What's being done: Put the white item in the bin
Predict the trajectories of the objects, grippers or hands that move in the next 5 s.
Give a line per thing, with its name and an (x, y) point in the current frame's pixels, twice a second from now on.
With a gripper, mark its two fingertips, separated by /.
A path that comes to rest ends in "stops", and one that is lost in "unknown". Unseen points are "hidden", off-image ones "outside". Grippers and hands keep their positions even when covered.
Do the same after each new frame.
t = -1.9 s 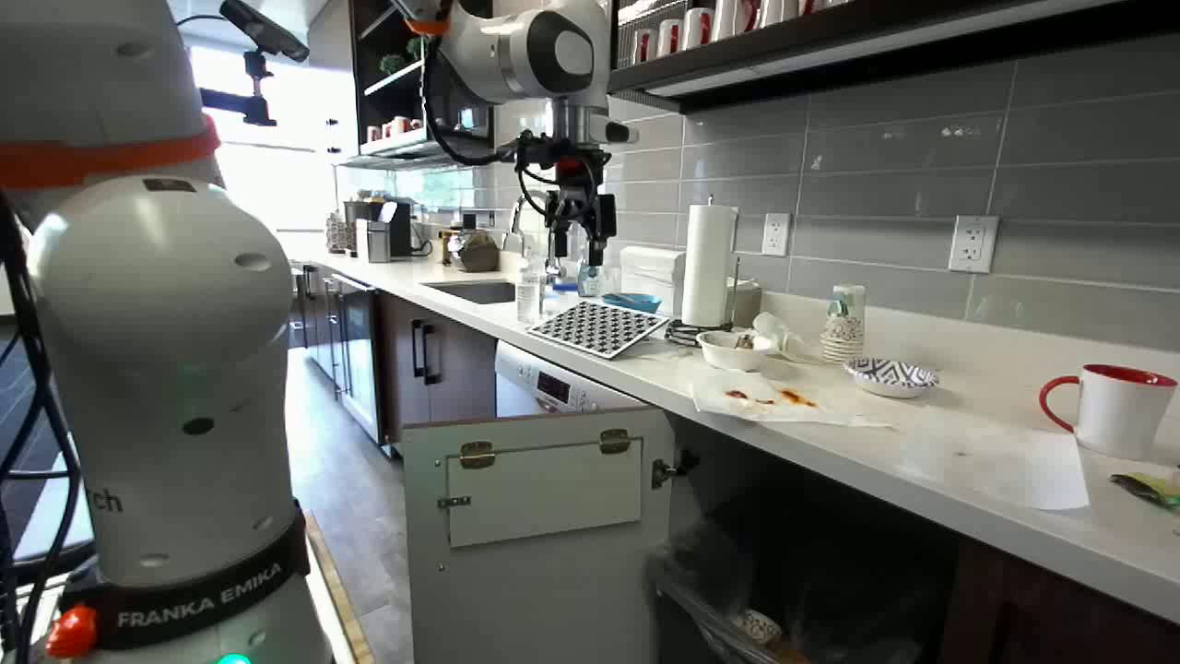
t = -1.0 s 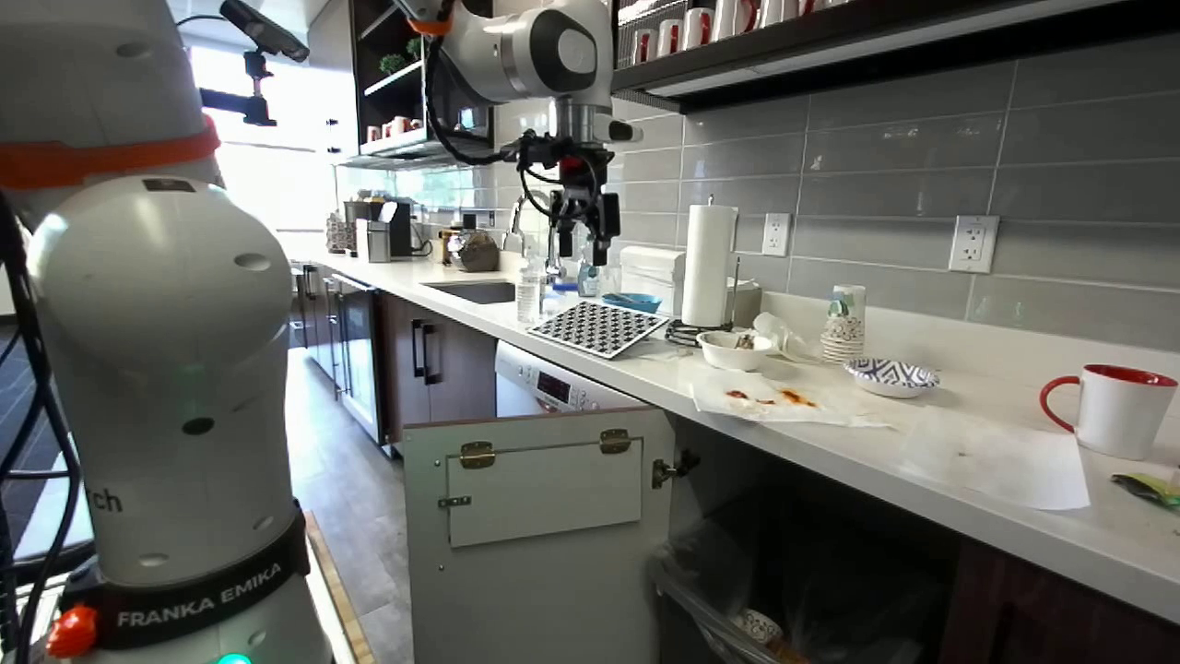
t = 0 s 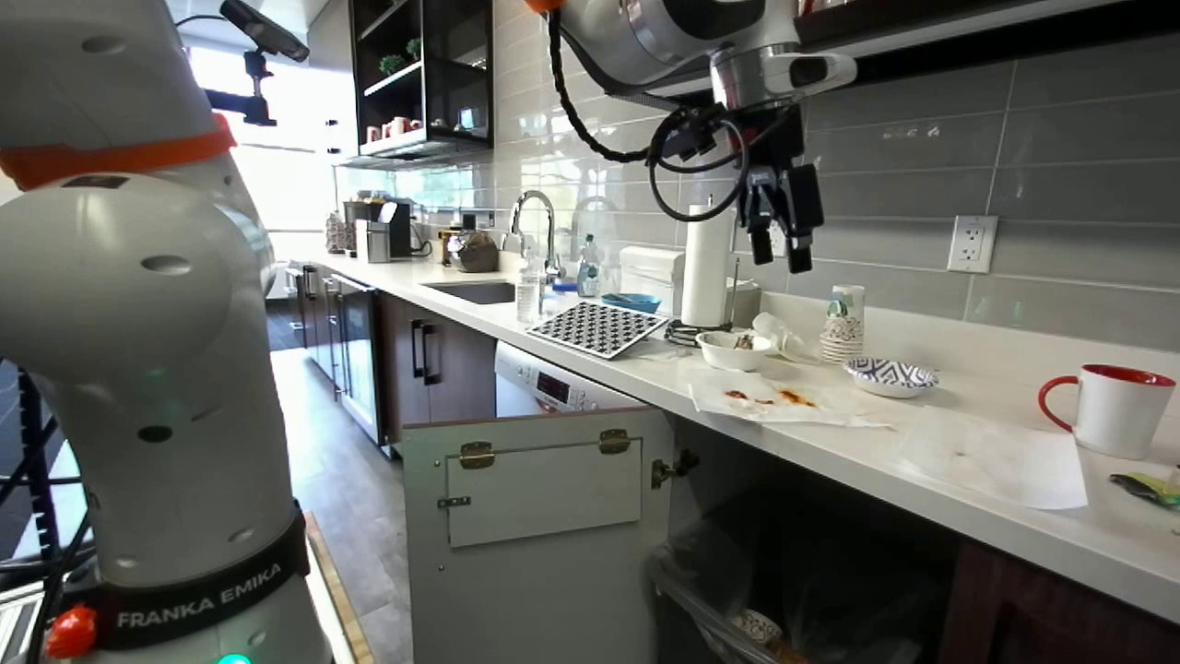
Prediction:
gripper: (802, 270)/(765, 263) (808, 276)/(773, 268) (852, 288)/(809, 280) (963, 315)/(892, 309) (1057, 352)/(963, 346) (1093, 381)/(992, 372) (1099, 381)/(998, 371) (1119, 408)/(1018, 392) (1145, 435)/(1040, 415) outside/(1071, 440) outside/(1081, 449)

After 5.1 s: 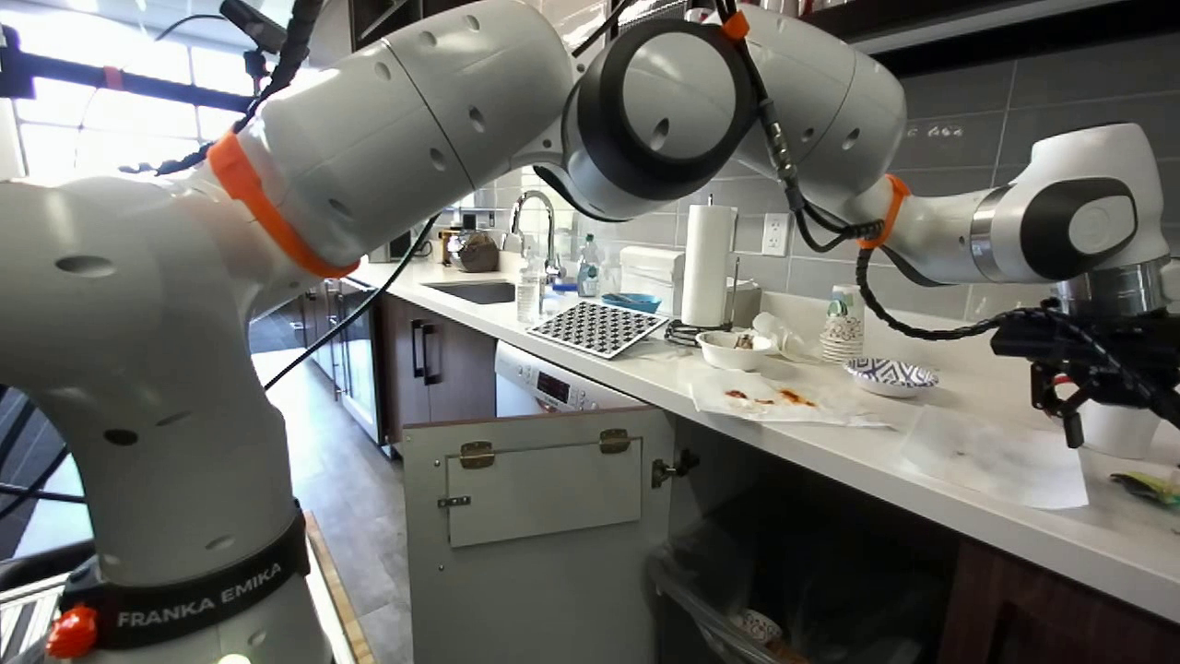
gripper: outside/(1083, 448) outside/(1098, 454) outside/(1093, 469) (1171, 486)/(1095, 483) outside/(1097, 474) outside/(1120, 484) outside/(1161, 494) outside/(1178, 497) outside outside outside/(1175, 475)

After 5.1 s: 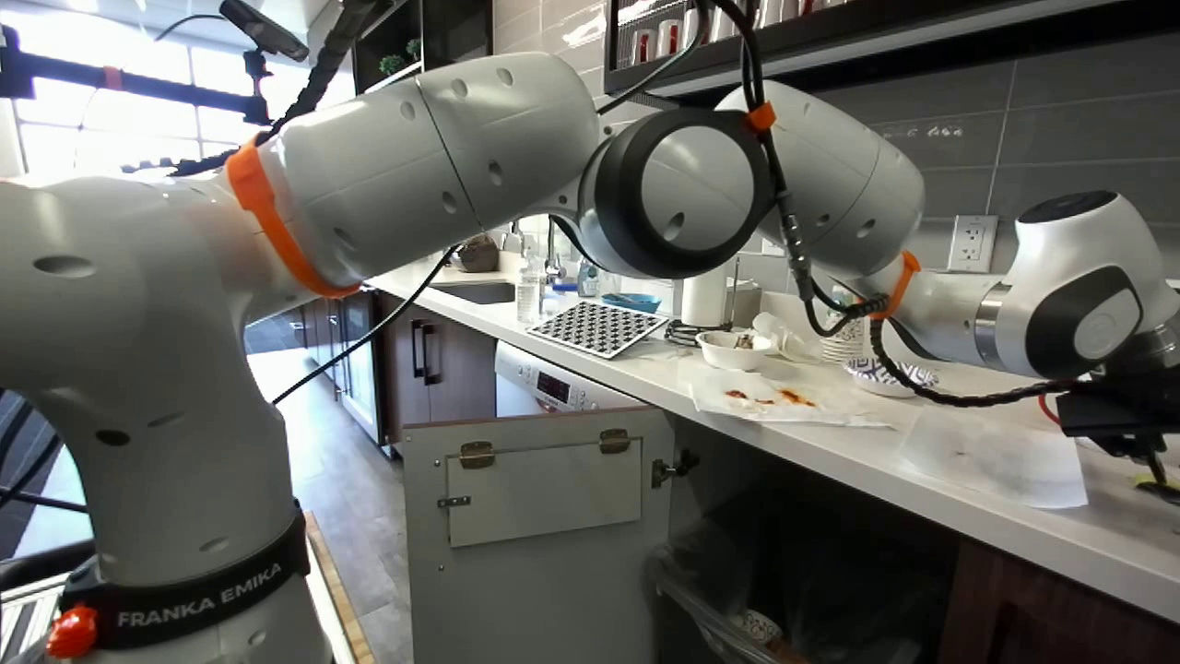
gripper: outside/(1166, 477) outside/(1134, 484) (1176, 497)/(1166, 496) (1170, 498)/(1169, 498) (1178, 476)/(1147, 475) outside/(1111, 471) outside/(1134, 483) (1174, 493)/(1173, 493) outside (1171, 478)/(1170, 478) outside

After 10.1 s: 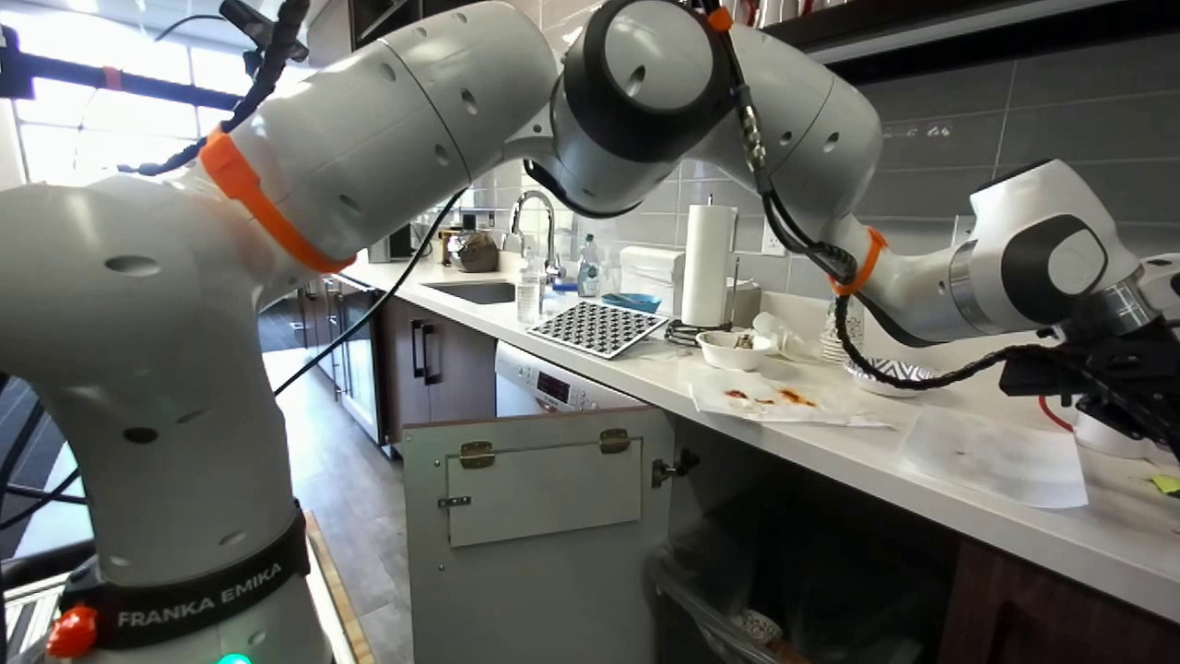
small white cup: hidden (1172, 480) (1095, 469) (1017, 476) (961, 497) (902, 493) (777, 487) (770, 514) (777, 536) (781, 556) (776, 564)
gripper: outside outside (1095, 438)/(1094, 438) (987, 451)/(986, 451) (945, 471)/(944, 471) (921, 468)/(920, 468) (764, 465)/(763, 465) (762, 493)/(761, 493) (794, 532)/(793, 532) (782, 538)/(782, 538) (777, 549)/(777, 549)

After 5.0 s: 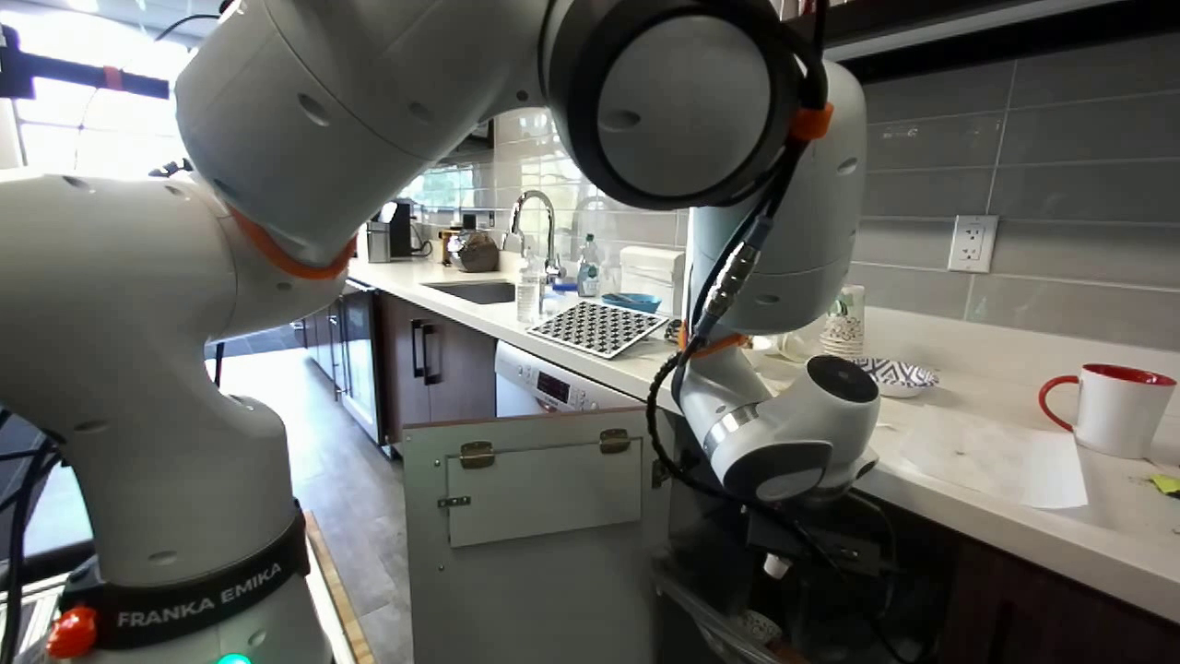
gripper: (777, 549)/(777, 549) (766, 556)/(766, 556) (758, 574)/(757, 574) (769, 577)/(768, 577) (773, 575)/(772, 575) (775, 569)/(774, 569) (797, 574)/(762, 566) (825, 605)/(764, 586) (767, 598)/(713, 564) (764, 604)/(714, 557) (787, 561)/(730, 522)

